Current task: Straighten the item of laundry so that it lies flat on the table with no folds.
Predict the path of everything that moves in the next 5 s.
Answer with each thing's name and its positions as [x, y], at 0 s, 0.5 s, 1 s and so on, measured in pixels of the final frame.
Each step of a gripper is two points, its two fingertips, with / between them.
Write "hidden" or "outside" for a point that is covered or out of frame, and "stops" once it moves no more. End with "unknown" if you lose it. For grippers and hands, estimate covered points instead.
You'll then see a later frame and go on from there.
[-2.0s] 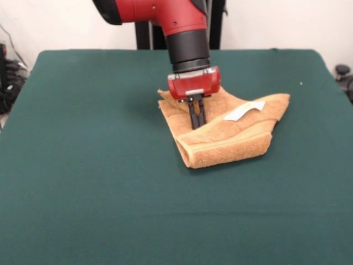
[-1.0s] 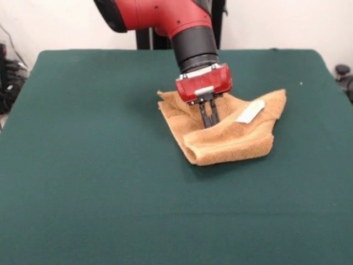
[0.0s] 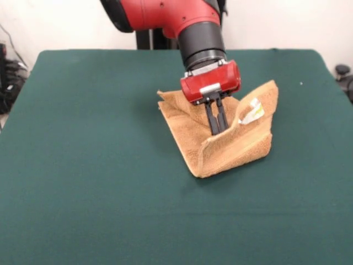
gripper: [214, 129]/[214, 129] [223, 128]/[223, 128] [223, 130]/[223, 130] [228, 140]/[228, 140] [243, 141]/[243, 141] [276, 136]/[276, 136] [314, 118]/[314, 118] [274, 92]/[274, 92] [217, 82]/[217, 82] [218, 90]/[218, 90] [218, 100]/[218, 100]

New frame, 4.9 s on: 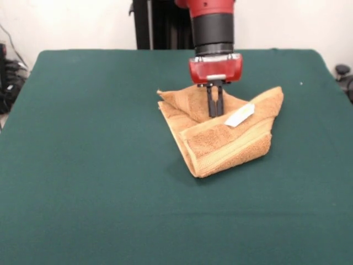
gripper: [218, 114]/[218, 114] [234, 106]/[234, 106] [241, 109]/[241, 109] [225, 111]/[225, 111] [218, 99]/[218, 99] [219, 95]/[219, 95] [237, 94]/[237, 94] [236, 98]/[236, 98] [224, 101]/[224, 101] [217, 110]/[217, 110] [216, 125]/[216, 125]

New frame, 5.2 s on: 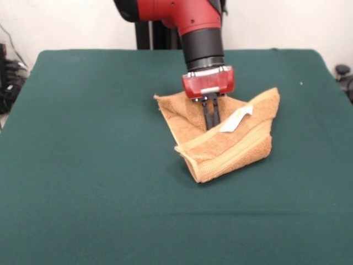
orange towel: [219, 132] [219, 133] [225, 134] [235, 136] [252, 129] [250, 131] [234, 142] stops
gripper: [216, 127]/[216, 127] [216, 128]/[216, 128] [223, 133]/[223, 133] [260, 143]/[260, 143] [319, 137]/[319, 137] [316, 126]/[316, 126] [300, 97]/[300, 97] [270, 66]/[270, 66] [259, 84]/[259, 84] [206, 94]/[206, 94] [182, 100]/[182, 100]

